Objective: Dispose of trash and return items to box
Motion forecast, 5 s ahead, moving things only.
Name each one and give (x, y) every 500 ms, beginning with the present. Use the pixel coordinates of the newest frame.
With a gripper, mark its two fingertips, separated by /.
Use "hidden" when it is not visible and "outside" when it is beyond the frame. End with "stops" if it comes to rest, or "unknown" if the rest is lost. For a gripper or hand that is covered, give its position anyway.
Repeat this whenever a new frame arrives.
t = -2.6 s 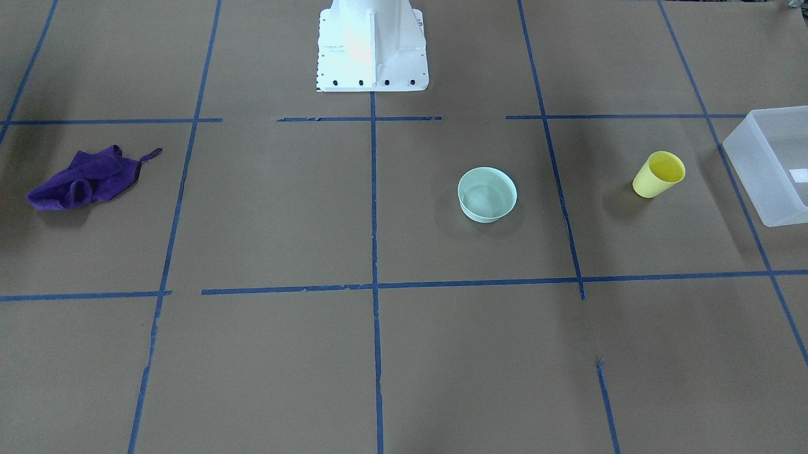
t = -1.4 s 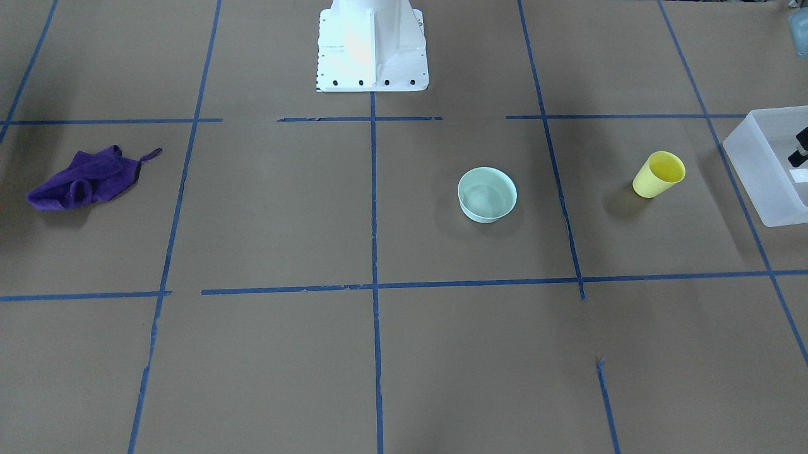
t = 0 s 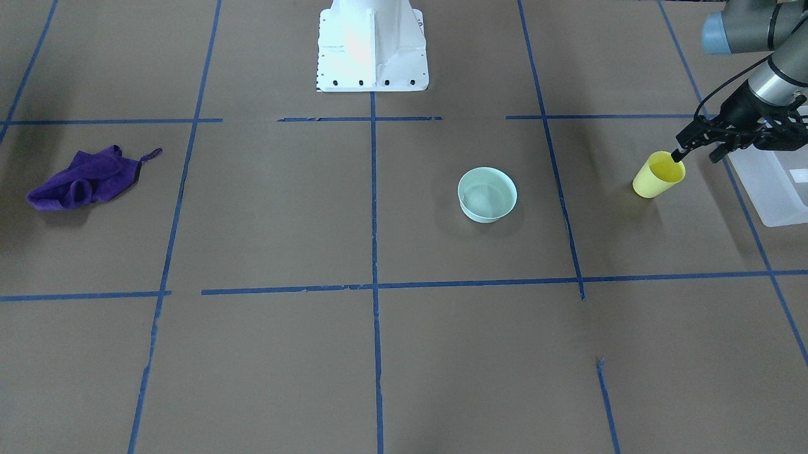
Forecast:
yellow cup: (658, 174) (658, 174) (657, 174) (657, 175) (658, 174) (664, 167) (670, 159) (693, 157) (771, 170) hidden hidden
robot's left gripper: (710, 160)/(675, 159) (705, 169)/(670, 167) (698, 170)/(664, 169) (689, 174)/(660, 173) (673, 178)/(671, 178) (670, 169)/(668, 169) (674, 157)/(673, 157) (702, 160)/(701, 160) (805, 174)/(803, 174) outside outside
robot's right gripper: outside outside outside outside outside outside outside outside (45, 188)/(6, 182) (80, 189)/(42, 181) (81, 186)/(42, 178)

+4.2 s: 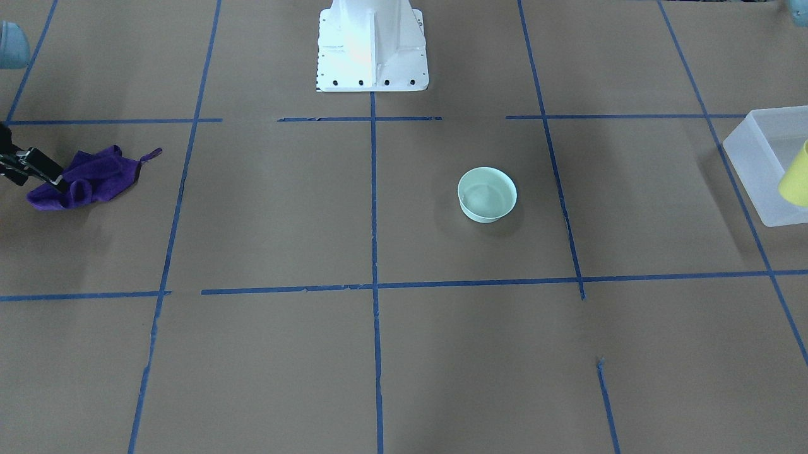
yellow cup: (803, 175) hidden hidden hidden hidden hidden hidden hidden (800, 153) (793, 155) (786, 158)
purple cloth: (87, 179) (87, 179) (86, 178) (85, 177) (79, 174) (62, 164) hidden hidden hidden hidden hidden
robot's left gripper: outside outside outside outside outside outside outside outside outside (803, 158)/(801, 158) outside/(791, 157)
robot's right gripper: (66, 190)/(27, 183) (83, 188)/(44, 180) (80, 186)/(42, 178) (74, 186)/(57, 182) (68, 181)/(66, 180) (39, 155)/(37, 155) outside outside outside outside outside

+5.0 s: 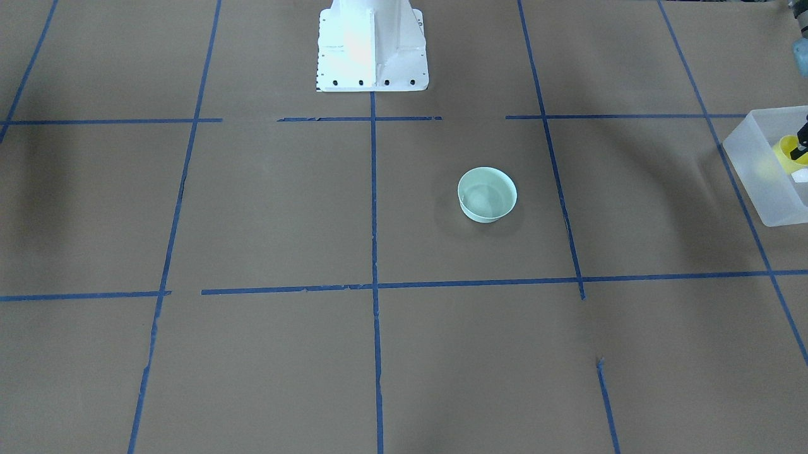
pale green bowl: (487, 194) (487, 194) (487, 194) (487, 194) (487, 194) (487, 194) (487, 194) (486, 193) (479, 187) (489, 182) (512, 178)
robot's left gripper: outside/(791, 157) outside/(803, 156) (796, 170)/(747, 162) (672, 172)/(632, 164) (606, 168)/(568, 160) (552, 172)/(515, 168) (528, 188)/(491, 188) (525, 193)/(495, 194) (505, 191)/(500, 191) (494, 176)/(493, 176) (525, 178)/(523, 179)

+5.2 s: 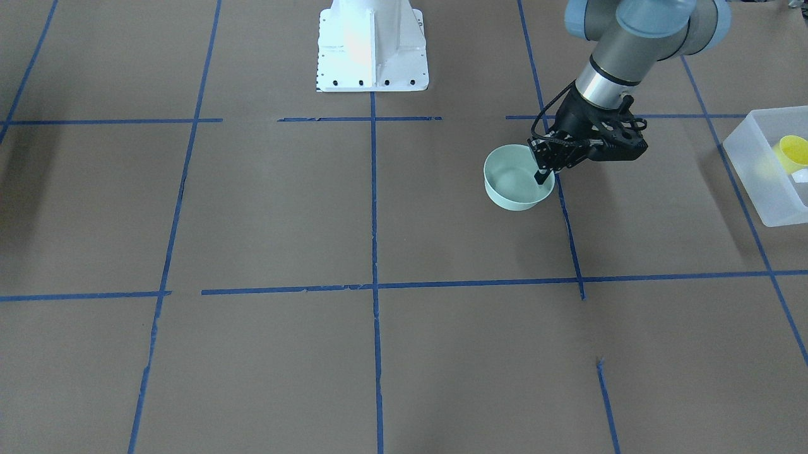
pale green bowl: (519, 177) (581, 183) (636, 188) hidden hidden hidden hidden hidden hidden hidden hidden
robot's left gripper: (540, 182)/(538, 182) (606, 192)/(604, 192) (741, 197)/(739, 197) outside outside outside outside outside outside outside outside

